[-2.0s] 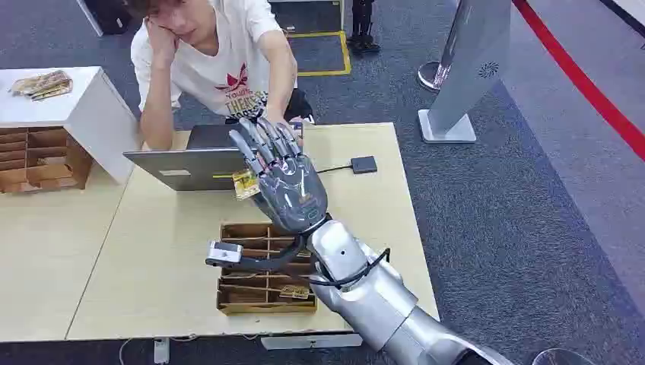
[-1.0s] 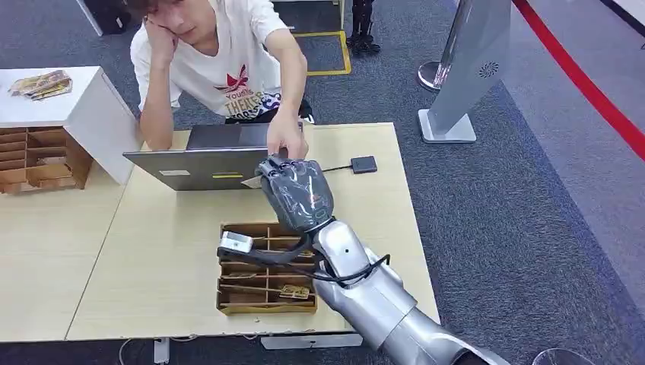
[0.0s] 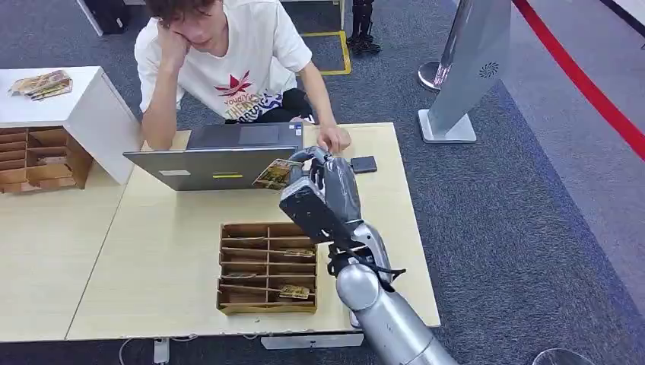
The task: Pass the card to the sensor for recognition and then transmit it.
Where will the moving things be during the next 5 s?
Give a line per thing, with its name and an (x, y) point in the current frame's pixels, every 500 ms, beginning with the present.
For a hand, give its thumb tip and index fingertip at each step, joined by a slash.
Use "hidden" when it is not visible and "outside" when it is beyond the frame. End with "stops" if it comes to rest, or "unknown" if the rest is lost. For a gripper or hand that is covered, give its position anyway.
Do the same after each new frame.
yellow picture card: (277, 174) (313, 187) (337, 209) (355, 226) (370, 240) (376, 249) (378, 255) (380, 262) (388, 274) (395, 279) (394, 278)
robot hand: (299, 169)/(291, 160) (335, 182)/(329, 175) (358, 205)/(354, 198) (374, 223)/(369, 215) (385, 235)/(380, 227) (388, 241)/(384, 233) (389, 245)/(384, 238) (389, 249)/(384, 242) (390, 259)/(385, 252) (394, 264)/(389, 257) (394, 263)/(390, 256)

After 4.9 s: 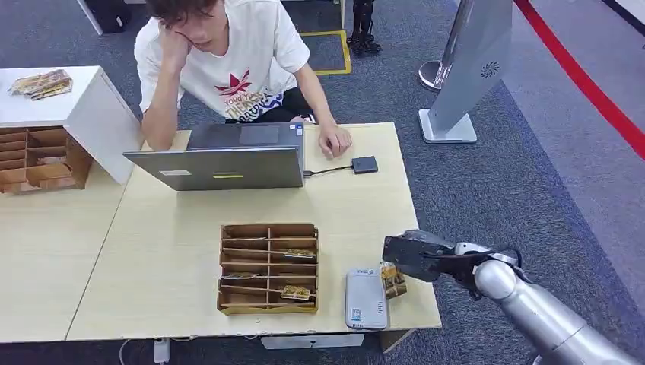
yellow picture card: (393, 279) (399, 273) (391, 272) (373, 275) (370, 280) (368, 288) (367, 294) (365, 296) (358, 295) (360, 290) (365, 287)
robot hand: (393, 265)/(389, 258) (399, 257)/(394, 249) (390, 255)/(385, 248) (371, 258)/(367, 250) (366, 264)/(361, 258) (364, 272)/(360, 266) (362, 278)/(358, 272) (360, 280)/(356, 274) (355, 279)/(351, 273) (356, 275)/(352, 269) (360, 271)/(356, 265)

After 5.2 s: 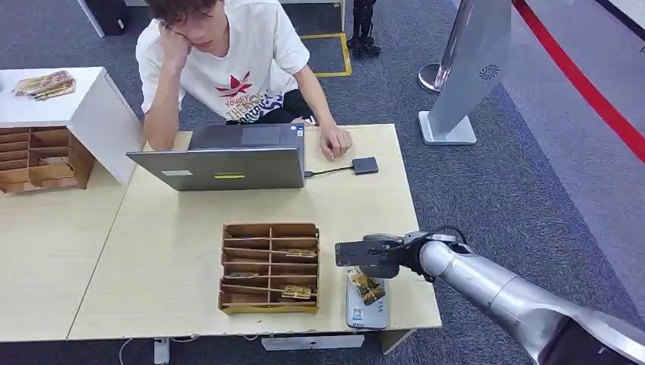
yellow picture card: (366, 286) (367, 286) (368, 286) (368, 285) (368, 285) (368, 284) (368, 284) (367, 284) (371, 280) (377, 267) (383, 249)
robot hand: (361, 270)/(357, 264) (362, 270)/(358, 264) (362, 269)/(358, 263) (363, 269)/(359, 263) (363, 269)/(359, 263) (363, 268)/(359, 262) (363, 268)/(359, 262) (362, 268)/(358, 262) (365, 265)/(361, 259) (374, 253)/(369, 247) (384, 237)/(380, 229)

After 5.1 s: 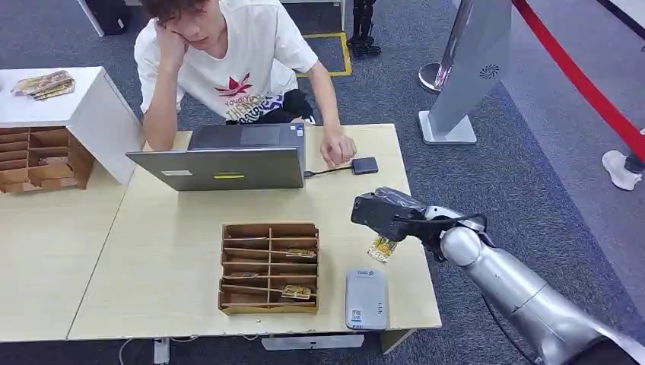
yellow picture card: (384, 245) (383, 247) (375, 195) (338, 134) (336, 128) (334, 128) stops
robot hand: (386, 234)/(382, 226) (385, 236)/(381, 226) (321, 246)/(309, 202) (290, 280)/(284, 201) (281, 290)/(281, 202) (287, 254)/(281, 232) (290, 250)/(283, 218) (291, 249)/(287, 229) (291, 251)/(286, 234) (289, 254)/(283, 229) (287, 257)/(280, 223)
human hand on the right: (326, 159)/(335, 165) (369, 241)/(384, 250) (367, 198)/(378, 202) (334, 133)/(343, 135) (334, 124)/(340, 131) (331, 124)/(337, 133) (327, 123)/(334, 127) (327, 128)/(335, 134) (325, 135)/(334, 137) (327, 135)/(335, 137) (327, 129)/(334, 134)

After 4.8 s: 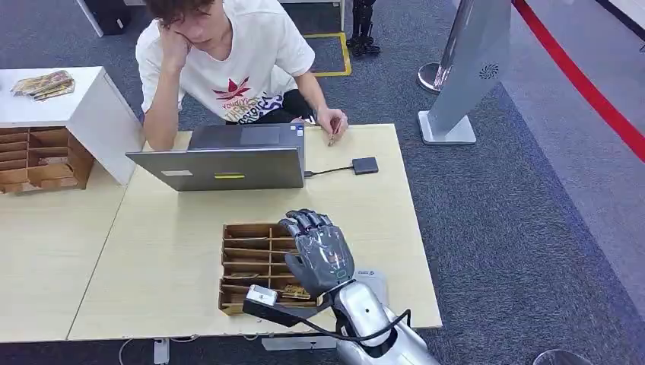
yellow picture card: (334, 131) (326, 132) (330, 130) (329, 135) (331, 132) (329, 131) (336, 136) (348, 122) (360, 109) (369, 98) (368, 97)
robot hand: (288, 256)/(280, 223) (286, 257)/(279, 224) (281, 256)/(273, 219) (279, 264)/(272, 237) (285, 272)/(278, 248) (289, 266)/(284, 251) (293, 259)/(289, 248) (294, 253)/(290, 242) (295, 246)/(291, 236) (295, 239)/(292, 229) (296, 226)/(293, 216)
human hand on the left: (166, 31)/(184, 40) (165, 31)/(182, 40) (164, 30)/(181, 39) (163, 30)/(180, 39) (163, 30)/(180, 39) (164, 30)/(181, 39) (210, 34)/(219, 35) outside outside outside outside
human hand on the right: (330, 132)/(337, 136) (322, 125)/(330, 130) (328, 126)/(335, 131) (326, 134)/(333, 139) (326, 135)/(335, 138) (324, 134)/(332, 139) (330, 137)/(340, 136) (341, 123)/(352, 120) (353, 108)/(363, 104) (362, 97)/(373, 92) (358, 100)/(369, 94)

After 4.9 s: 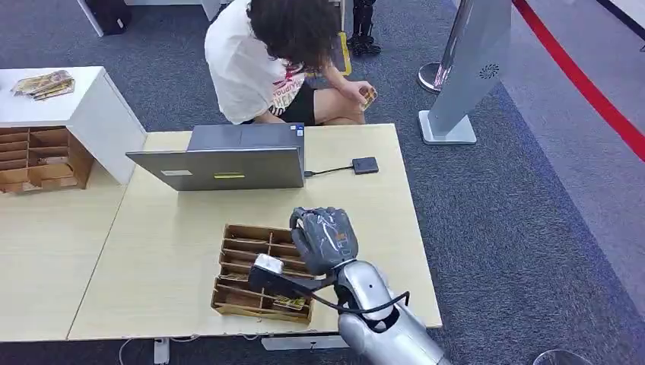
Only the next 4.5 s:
yellow picture card: (368, 97) hidden hidden hidden hidden hidden hidden hidden (329, 142) (333, 141)
robot hand: (296, 232)/(293, 222) (293, 203)/(290, 192) (289, 173)/(287, 161) (285, 144)/(284, 131) (278, 118)/(276, 105) (275, 109)/(274, 95) (272, 113)/(271, 94) (259, 124)/(254, 90) (245, 134)/(237, 86) (271, 160)/(247, 114)
human hand on the left: outside outside outside (182, 16)/(193, 20) (159, 23)/(172, 29) (146, 25)/(160, 34) (141, 25)/(157, 36) (146, 27)/(162, 37) stops
human hand on the right: (361, 99)/(372, 92) (347, 107)/(360, 103) (333, 115)/(348, 115) (319, 123)/(336, 126) (309, 109)/(322, 114) (295, 103)/(306, 108) (285, 106)/(295, 110) (298, 124)/(314, 129) (312, 143)/(333, 148) (324, 142)/(341, 144)

